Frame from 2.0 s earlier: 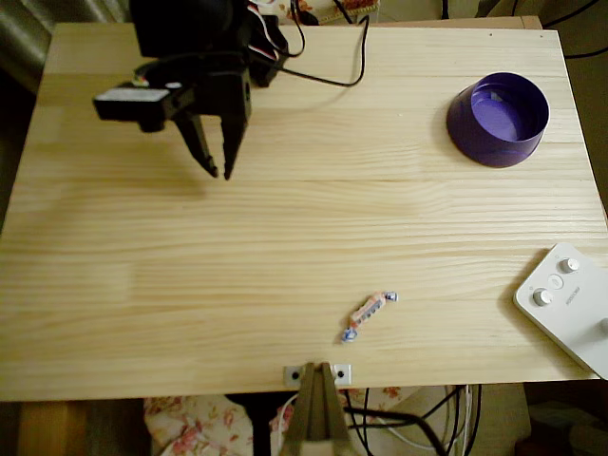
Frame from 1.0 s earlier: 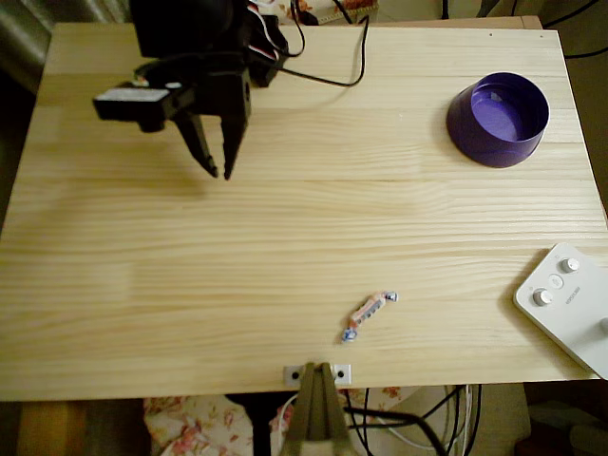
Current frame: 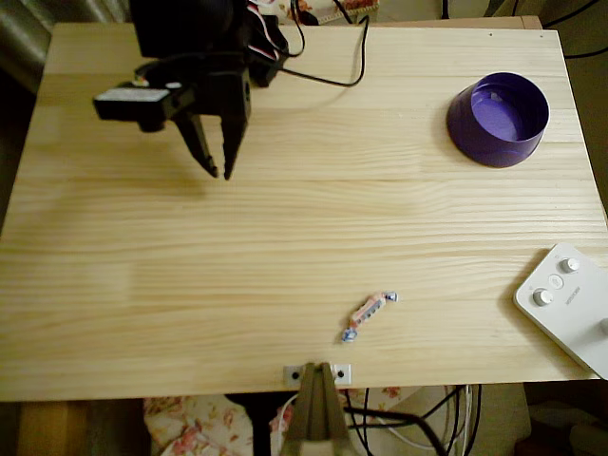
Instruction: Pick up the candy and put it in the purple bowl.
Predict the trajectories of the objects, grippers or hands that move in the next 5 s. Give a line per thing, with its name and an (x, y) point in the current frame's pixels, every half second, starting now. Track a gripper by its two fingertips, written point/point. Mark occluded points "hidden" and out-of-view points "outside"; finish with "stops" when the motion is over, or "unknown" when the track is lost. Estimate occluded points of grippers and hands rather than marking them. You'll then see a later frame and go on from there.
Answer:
gripper: (227, 180)/(222, 179) (227, 180)/(222, 179) (227, 180)/(222, 179) (244, 179)/(240, 179) (252, 179)/(252, 179) (274, 185)/(274, 185) (307, 194)/(307, 194) (344, 200)/(344, 200) (356, 209)/(355, 210) (337, 235)/(337, 236) (363, 294)/(364, 294)

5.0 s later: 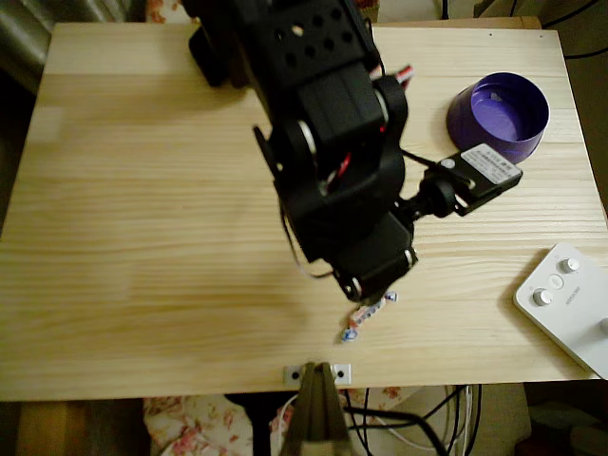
wrapped candy: (369, 313) (369, 313) (369, 313) (368, 311) (364, 306) hidden (392, 109) (451, 47) (503, 36) (509, 88) (517, 70)
gripper: (363, 294)/(364, 294) (372, 290)/(387, 312) (364, 295)/(380, 316) (357, 309)/(364, 318) (355, 301)/(360, 311) (329, 227)/(332, 238) (374, 100)/(377, 110) (439, 42)/(441, 51) (491, 40)/(495, 49) (499, 91)/(502, 99) (508, 72)/(510, 81)

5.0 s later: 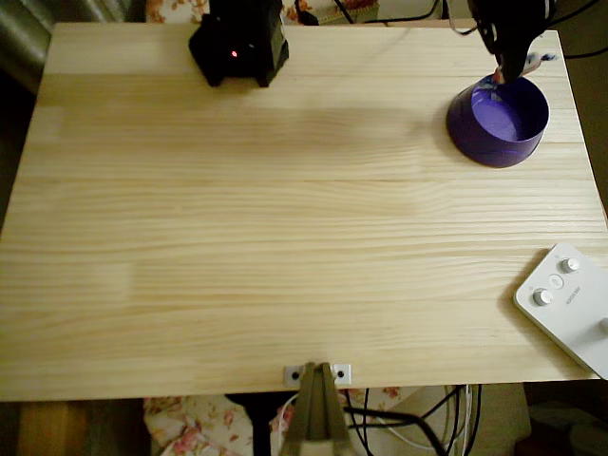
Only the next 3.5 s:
wrapped candy: (517, 70) (507, 104) (498, 115) stops
gripper: (508, 72)/(510, 81) (512, 81)/(515, 95) (502, 93)/(502, 95) (405, 147)/(405, 147) (240, 186)/(239, 186) (212, 174)/(212, 174) stops

